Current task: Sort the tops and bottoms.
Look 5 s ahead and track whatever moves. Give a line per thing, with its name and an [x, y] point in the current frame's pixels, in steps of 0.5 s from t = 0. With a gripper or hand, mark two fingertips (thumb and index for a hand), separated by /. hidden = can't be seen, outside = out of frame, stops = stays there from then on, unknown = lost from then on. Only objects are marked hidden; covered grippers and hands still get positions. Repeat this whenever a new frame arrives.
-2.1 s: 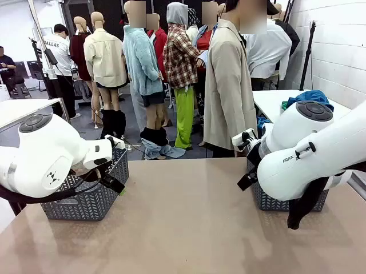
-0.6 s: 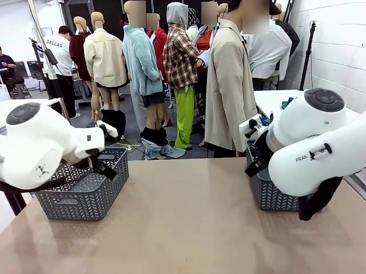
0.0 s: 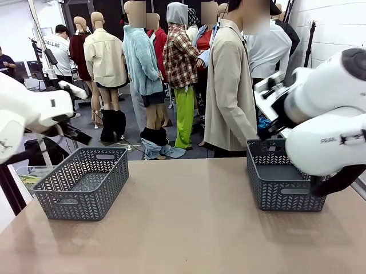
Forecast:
white perforated plastic basket: hidden [306, 117] [306, 117] [290, 117] [256, 119] [205, 128] [192, 145] [188, 152] [184, 156] [183, 152] [182, 147]
green drawstring shorts: hidden [296, 108] [296, 108] hidden hidden [219, 118] [209, 135] [199, 147] [191, 158] [189, 168] [188, 177]
blue top: hidden [310, 103] [310, 103] [291, 103] [253, 105] [197, 113] [182, 132] [172, 158] [163, 180] [159, 188] [156, 196]
black garment: hidden hidden hidden hidden [268, 114] [213, 127] [200, 150] [196, 163] [192, 171] [188, 167] [183, 162]
hand on the left: [268, 147]/[266, 154] [295, 125]/[299, 130] [307, 117]/[313, 120] [283, 113]/[288, 118] [235, 113]/[237, 119] [175, 115]/[176, 123] [161, 120]/[157, 134] [158, 128]/[148, 142] [154, 136]/[141, 149] [147, 145]/[139, 154] [141, 155]/[136, 159]
hand on the right: outside [273, 99]/[273, 103] [284, 99]/[286, 103] [277, 95]/[280, 100] [259, 95]/[263, 101] [234, 112]/[239, 121] [226, 130]/[230, 139] [221, 132]/[229, 147] [217, 136]/[228, 153] [220, 144]/[229, 155] [224, 152]/[230, 156]
robot's left gripper: [90, 142]/[69, 131] [25, 150]/outside outside outside stops
robot's right gripper: [285, 123]/[262, 137] [354, 117]/[321, 124] outside/[348, 129] stops

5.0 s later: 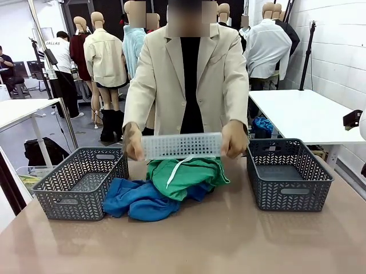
white perforated plastic basket: [182, 147] [181, 123] [180, 112] [180, 121] [191, 122] [205, 120] [239, 115] [287, 112] [302, 117] stops
hand on the left: [141, 155]/[136, 159] [143, 120]/[140, 128] [152, 101]/[149, 110] [154, 110]/[149, 118] [165, 114]/[160, 121] [177, 114]/[174, 121] [221, 112]/[219, 119] [291, 113]/[292, 119] [294, 124]/[297, 130] [241, 135]/[242, 141] [189, 146]/[187, 152]
hand on the right: [224, 152]/[230, 156] [223, 119]/[226, 126] [220, 98]/[219, 107] [211, 110]/[213, 117] [217, 110]/[221, 115] [226, 105]/[231, 110] [246, 100]/[252, 104] [279, 98]/[284, 103] [284, 110]/[289, 115] [259, 127]/[264, 132] [234, 143]/[239, 149]

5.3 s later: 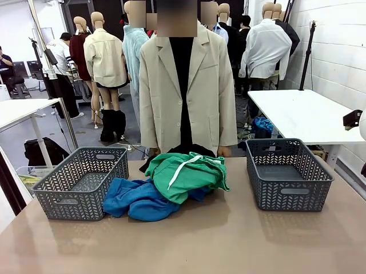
green drawstring shorts: [187, 176] [187, 176] [187, 176] [187, 176] [187, 176] [188, 176] [188, 176] [188, 177] [188, 178] [188, 176] [187, 160]
robot's left gripper: outside [64, 160]/[48, 151] [110, 178]/[101, 168] [110, 179]/[102, 167] [137, 167]/[133, 155] [161, 176]/[158, 165] [162, 172]/[160, 162] [163, 173]/[162, 167] [165, 171]/[165, 171] [166, 167]/[166, 167] [168, 129]/[168, 129]

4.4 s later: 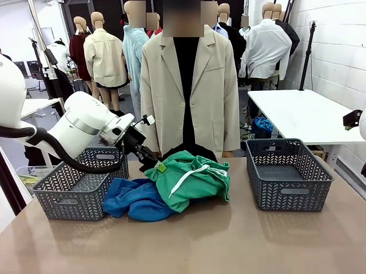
green drawstring shorts: [188, 180] [187, 163] [183, 134] [176, 97] [172, 80] [175, 78] [182, 77] [180, 77] [178, 78] [190, 77] [241, 80]
hand on the left: [160, 154]/[157, 160] [159, 154]/[156, 160] [159, 154]/[156, 160] [158, 154]/[155, 161] [158, 155]/[155, 161] [156, 155]/[153, 161] [152, 156]/[148, 162] [151, 156]/[148, 162] [150, 156]/[147, 163] [154, 156]/[151, 162] [156, 155]/[153, 161]
hand on the right: [223, 154]/[226, 160] [223, 154]/[226, 160] [223, 154]/[226, 160] [222, 154]/[226, 160] [225, 153]/[230, 160] [242, 139]/[248, 145] [270, 112]/[279, 116] [273, 108]/[283, 113] [277, 105]/[287, 110] [280, 104]/[291, 109] [283, 103]/[292, 108]
robot's left gripper: [165, 170]/[165, 170] [167, 138]/[167, 138] [174, 91]/[174, 91] [172, 38]/[172, 38] [166, 15]/[166, 15] [170, 24]/[170, 24] [170, 21]/[170, 21] [170, 21]/[170, 21] [170, 21]/[170, 21] [188, 22]/[187, 22] [240, 31]/[240, 31]

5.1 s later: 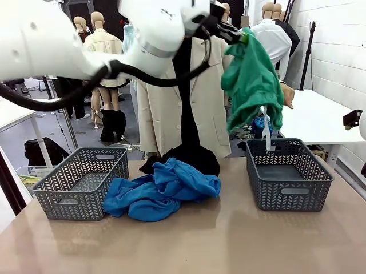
green drawstring shorts: [252, 81] [264, 108] [276, 135] [281, 154] [277, 163] stops
hand on the right: [283, 103]/[293, 108] [282, 103]/[292, 108] [281, 102]/[291, 107] [281, 102]/[291, 107] [281, 102]/[292, 107] [282, 103]/[292, 108] [282, 104]/[291, 110] [281, 107]/[290, 112] [269, 120]/[278, 125] [247, 139]/[255, 144] [237, 146]/[243, 150]
robot's left gripper: [250, 36]/[250, 36] [283, 69]/[283, 69] [289, 103]/[289, 102] [272, 133]/[272, 132] [275, 146]/[273, 145] [281, 132]/[274, 127] [274, 121]/[264, 114] [278, 128]/[268, 121] [258, 124]/[249, 114] [163, 113]/[157, 95] [60, 86]/[37, 64]

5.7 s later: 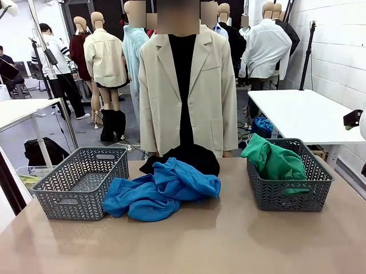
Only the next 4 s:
robot's left gripper: [13, 74]/outside outside outside outside stops
robot's right gripper: outside/[349, 128] [354, 114]/[322, 115] [244, 114]/[223, 116] [211, 161]/[197, 165] [206, 175]/[195, 188] [207, 178]/[196, 190] [197, 187]/[188, 201] [194, 183]/[185, 199] [196, 172]/[187, 190]

